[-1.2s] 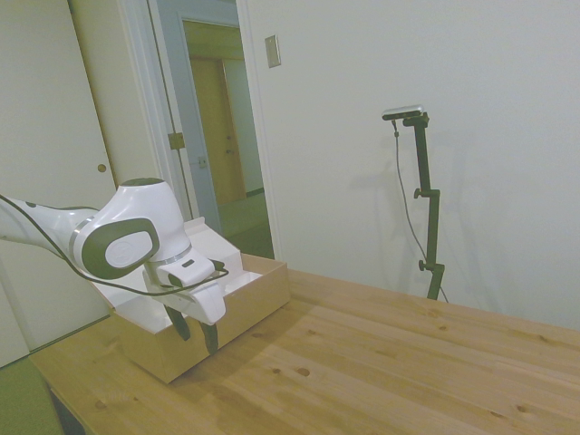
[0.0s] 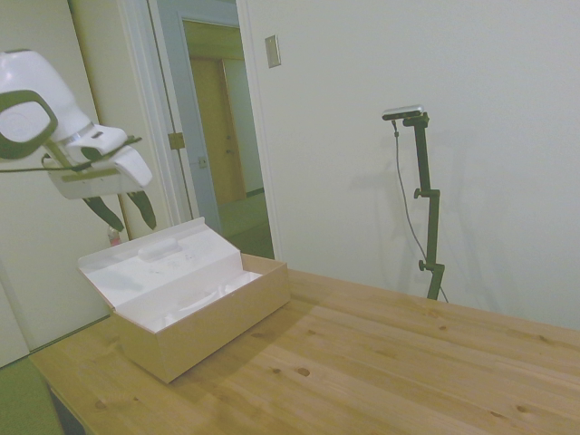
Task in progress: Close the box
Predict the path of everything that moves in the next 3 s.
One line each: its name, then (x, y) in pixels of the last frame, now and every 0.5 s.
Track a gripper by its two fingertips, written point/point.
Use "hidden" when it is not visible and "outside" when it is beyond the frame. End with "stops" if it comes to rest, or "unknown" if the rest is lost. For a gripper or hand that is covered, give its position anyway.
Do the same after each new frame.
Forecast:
cardboard box with hinged lid: (187, 297) (187, 297) (187, 297) (187, 297) (187, 295) (195, 296) (199, 310)
gripper: (153, 223)/(123, 226) (126, 205)/(96, 213) (111, 221)/(85, 231) (119, 241)/(96, 252) (149, 231)/(127, 241) (199, 211)/(177, 218) (244, 246)/(218, 248)

